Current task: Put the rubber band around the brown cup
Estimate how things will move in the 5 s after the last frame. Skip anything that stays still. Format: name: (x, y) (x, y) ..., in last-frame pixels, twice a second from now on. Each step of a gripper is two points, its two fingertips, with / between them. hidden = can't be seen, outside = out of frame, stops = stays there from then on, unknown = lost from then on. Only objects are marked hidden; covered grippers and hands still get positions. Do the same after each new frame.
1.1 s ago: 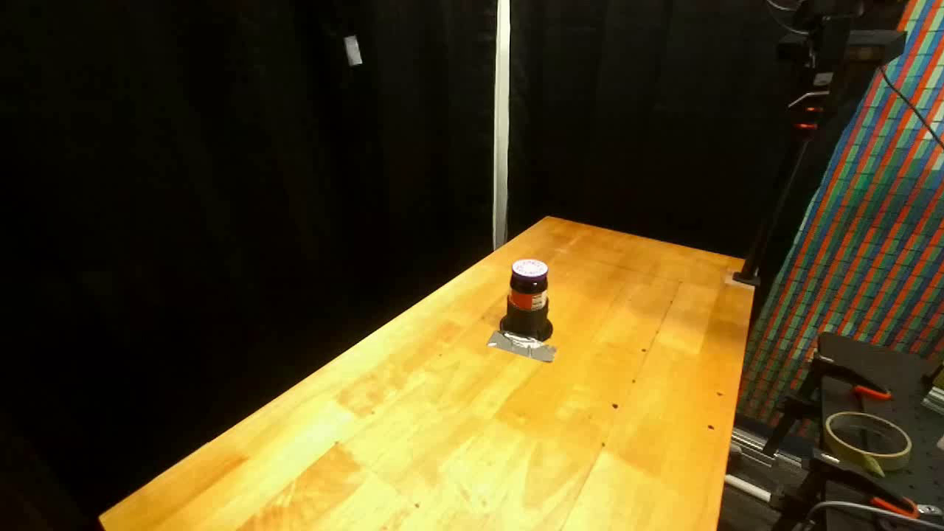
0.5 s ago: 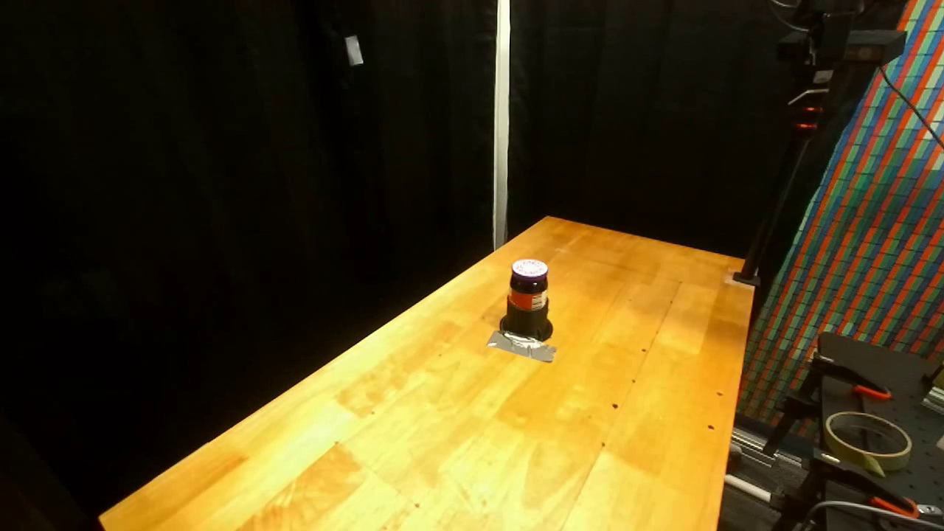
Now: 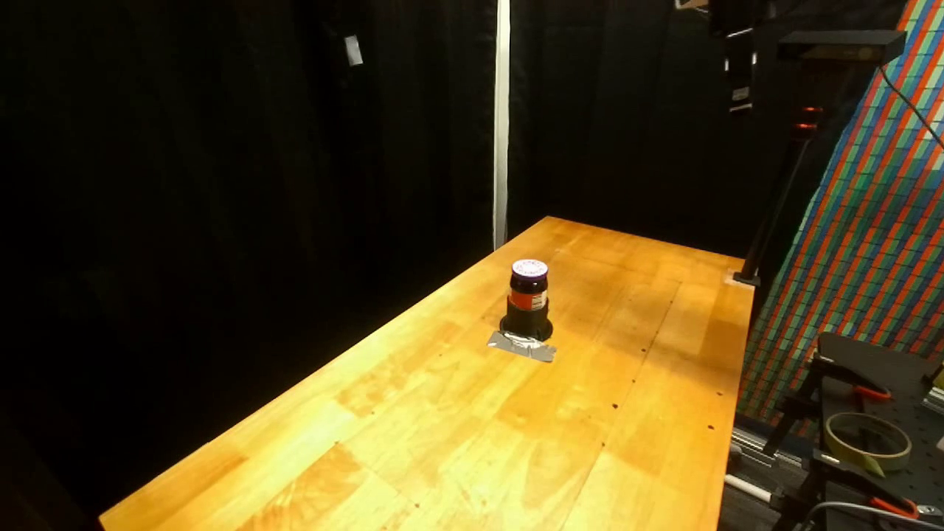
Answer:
thin rubber band: (740, 106) (624, 164) (560, 211) (524, 243) (520, 259) (519, 267) (520, 275) (524, 280) (535, 280) stops
gripper: (742, 114)/(741, 118) (637, 165)/(619, 176) (572, 207)/(549, 222) (536, 237)/(513, 253) (535, 251)/(513, 270) (534, 257)/(512, 276) (532, 268)/(511, 288) (538, 268)/(517, 288) (561, 267)/(540, 287) (563, 284)/(550, 297) (554, 281)/(553, 282)

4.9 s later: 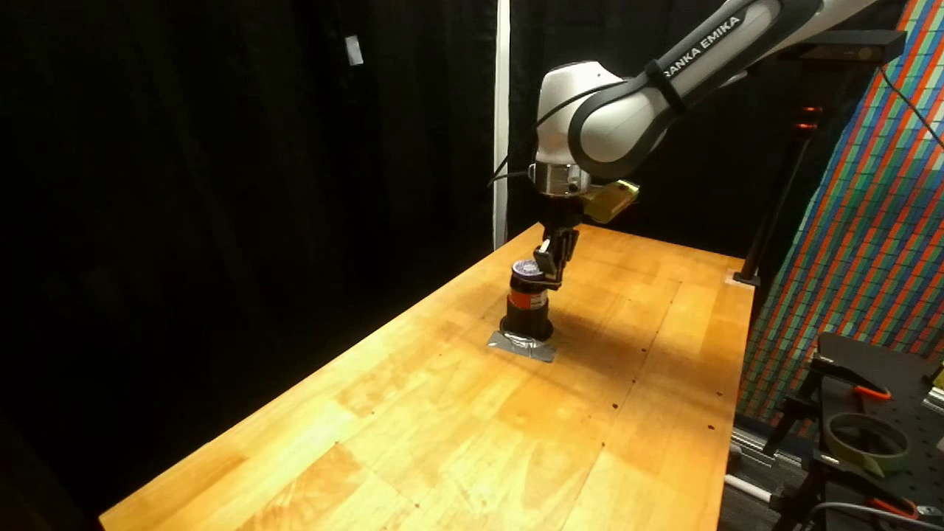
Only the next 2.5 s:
gripper: (556, 285)/(553, 289) (556, 268)/(554, 269) (543, 275)/(543, 276) (544, 276)/(544, 278) (550, 286)/(551, 287) (548, 276)/(548, 278)

